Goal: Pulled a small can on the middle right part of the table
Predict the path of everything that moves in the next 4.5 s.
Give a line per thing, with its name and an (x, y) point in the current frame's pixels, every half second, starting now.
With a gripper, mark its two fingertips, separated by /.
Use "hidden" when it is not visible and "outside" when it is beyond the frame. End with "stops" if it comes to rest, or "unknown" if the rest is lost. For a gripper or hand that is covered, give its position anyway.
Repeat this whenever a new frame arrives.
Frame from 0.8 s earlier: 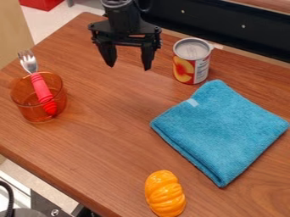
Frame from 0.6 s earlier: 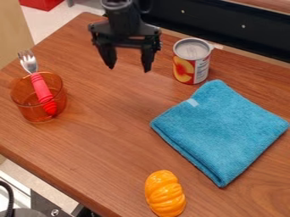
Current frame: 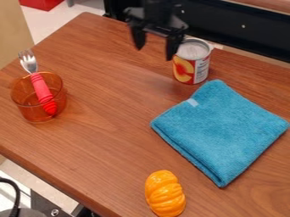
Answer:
small peach can: (192, 61) (192, 61) (191, 61) (191, 62) (182, 63) (171, 65) (152, 69) (125, 77) (111, 83) (105, 87)
black robot gripper: (139, 49)/(169, 60) (176, 35)/(197, 52) (195, 41)/(210, 58) (213, 48)/(223, 65) (205, 52)/(213, 70) (189, 56)/(197, 74) (168, 60)/(175, 79) (139, 66)/(148, 84) (126, 70)/(133, 89) (120, 73)/(127, 93)

